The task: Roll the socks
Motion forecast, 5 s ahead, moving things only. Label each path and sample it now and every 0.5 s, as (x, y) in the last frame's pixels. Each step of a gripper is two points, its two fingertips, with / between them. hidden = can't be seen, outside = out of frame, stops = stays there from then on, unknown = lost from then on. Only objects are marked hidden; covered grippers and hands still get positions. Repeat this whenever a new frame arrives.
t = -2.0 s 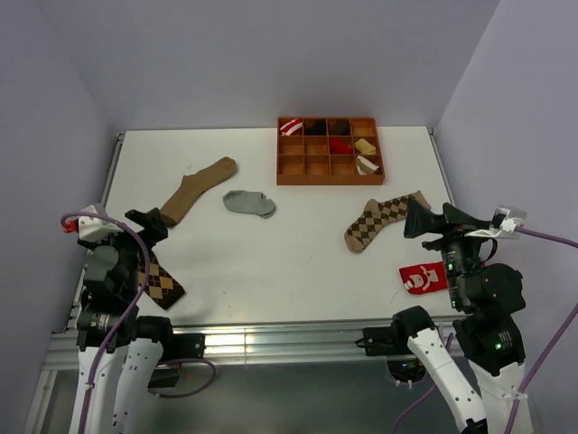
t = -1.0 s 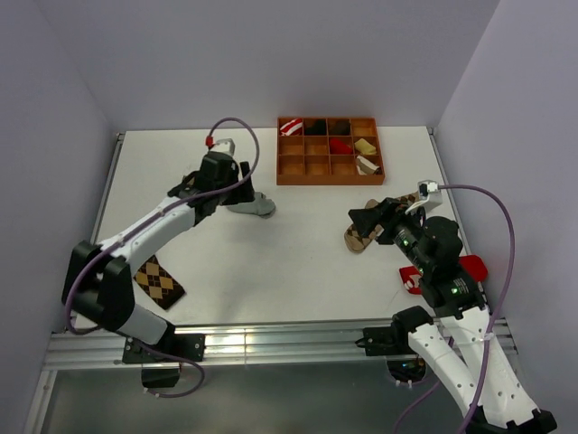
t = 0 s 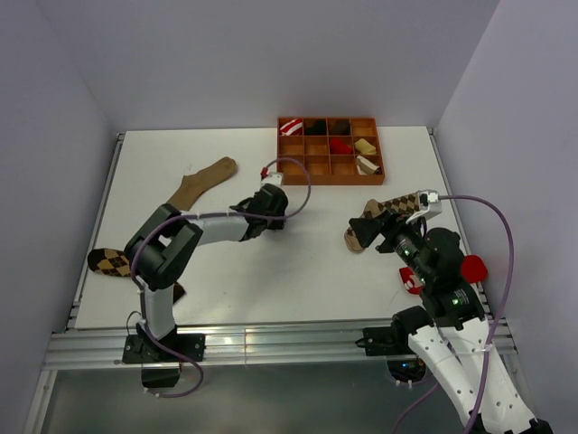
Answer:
grey ankle sock: hidden hidden (273, 234) (273, 234) (273, 234) (275, 240) (278, 245) stops
robot's left gripper: (270, 218)/(281, 220) (288, 230)/(310, 239) (289, 242)/(302, 253) (291, 241)/(302, 250) (296, 244)/(296, 244) (302, 252)/(302, 252) (293, 247)/(293, 247) (297, 250)/(297, 250) (297, 253)/(297, 253) stops
robot's right gripper: (350, 219)/(372, 220) (354, 219)/(375, 220) (355, 221)/(377, 222) (356, 222)/(378, 222) (355, 224)/(376, 225) (347, 225)/(367, 225) (333, 230)/(348, 234) (314, 239)/(325, 243) (305, 249)/(310, 252) (299, 248)/(301, 249) (294, 246)/(296, 247)

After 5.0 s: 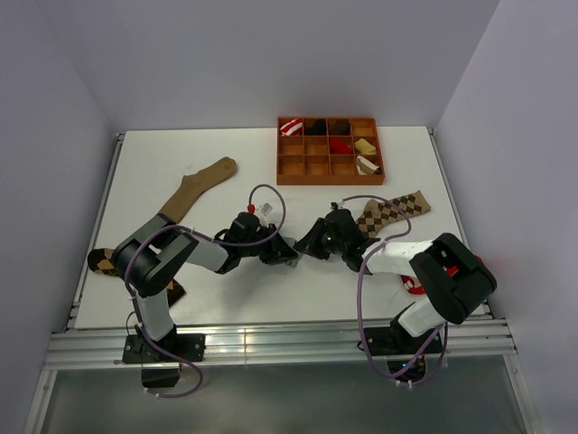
robot's left gripper: (295, 256)/(297, 255) (294, 257)/(301, 254) (289, 254)/(299, 253) (287, 243)/(302, 249) (283, 250)/(297, 262) (282, 253)/(293, 264) (290, 257)/(290, 257) (298, 255)/(298, 255) (297, 259)/(297, 259) stops
robot's right gripper: (295, 246)/(296, 247) (295, 246)/(296, 247) (294, 239)/(296, 240) (309, 226)/(316, 229) (338, 229)/(355, 238) (340, 232)/(357, 242) (337, 233)/(352, 241) (328, 239)/(340, 246) (312, 254)/(324, 260) (300, 252)/(310, 257) (296, 254)/(302, 257)

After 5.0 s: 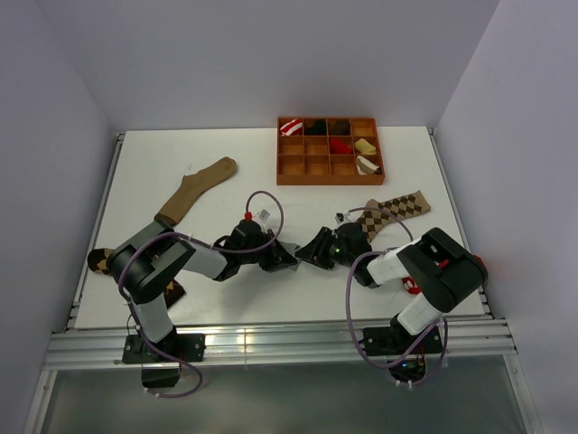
robot's left gripper: (296, 261)/(296, 261) (295, 263)/(298, 261) (280, 254)/(298, 256) (288, 260)/(305, 270) (298, 259)/(311, 269) (301, 260)/(306, 263) (299, 261)/(301, 262) (297, 260)/(298, 261) (291, 263)/(292, 262) stops
robot's right gripper: (296, 254)/(302, 257) (300, 257)/(300, 257) (305, 255)/(305, 255) (307, 256)/(307, 256) (307, 257)/(307, 257) (306, 258)/(306, 258) (302, 255)/(305, 255) (304, 235)/(315, 241) (302, 250)/(314, 256) (294, 253)/(303, 258) (295, 257)/(297, 259)

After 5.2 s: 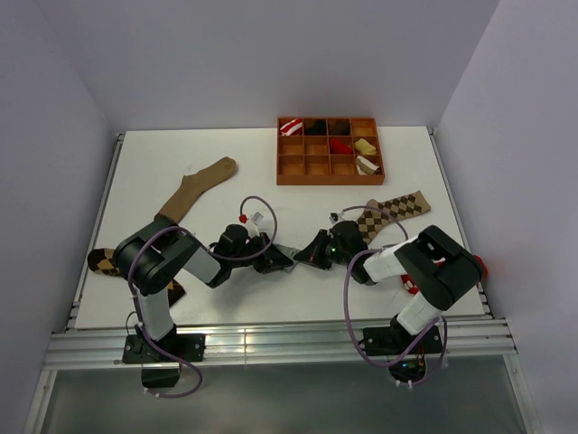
robot's left gripper: (291, 263)/(292, 263) (281, 257)/(294, 255) (286, 258)/(300, 265) (293, 258)/(303, 264) (295, 262)/(295, 262) (291, 263)/(291, 263) (286, 263)/(286, 263) (284, 264)/(284, 264) (285, 265)/(285, 265) (281, 259)/(293, 259) (286, 260)/(298, 265)
robot's right gripper: (296, 257)/(296, 257) (298, 255)/(298, 255) (301, 255)/(301, 255) (301, 256)/(301, 256) (299, 255)/(299, 255) (297, 241)/(308, 246) (295, 249)/(306, 255) (288, 257)/(296, 261) (289, 258)/(289, 258) stops

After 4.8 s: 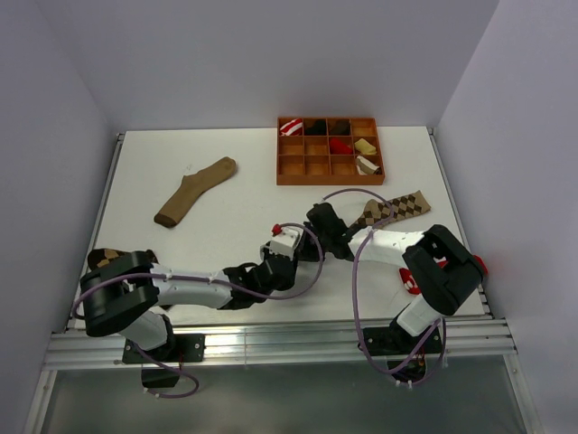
robot's left gripper: (285, 260)/(296, 265) (285, 263)/(294, 268) (288, 264)/(288, 264) (287, 265)/(287, 265) (282, 264)/(282, 264) (284, 264)/(284, 264) (277, 262)/(288, 260) (279, 259)/(293, 263) (281, 262)/(291, 265) (286, 264)/(288, 265) (284, 266)/(286, 266)
robot's right gripper: (293, 257)/(293, 257) (292, 259)/(292, 259) (290, 257)/(292, 257) (290, 243)/(302, 249) (289, 252)/(301, 258) (288, 257)/(291, 259) (290, 255)/(290, 255) (291, 255)/(291, 255) (292, 258)/(292, 258) (290, 257)/(290, 257) (285, 245)/(297, 251)

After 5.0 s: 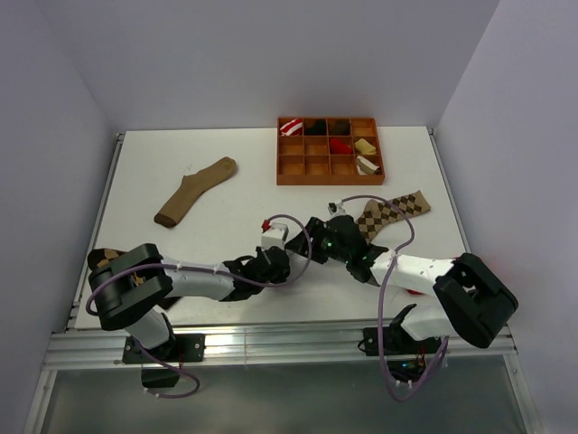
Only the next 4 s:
robot's right gripper: (285, 245)/(297, 250) (284, 252)/(296, 259) (288, 258)/(288, 258) (290, 255)/(290, 255) (291, 256)/(291, 256) (289, 256)/(290, 256) (285, 243)/(297, 250) (278, 251)/(291, 257) (278, 257)/(282, 259)

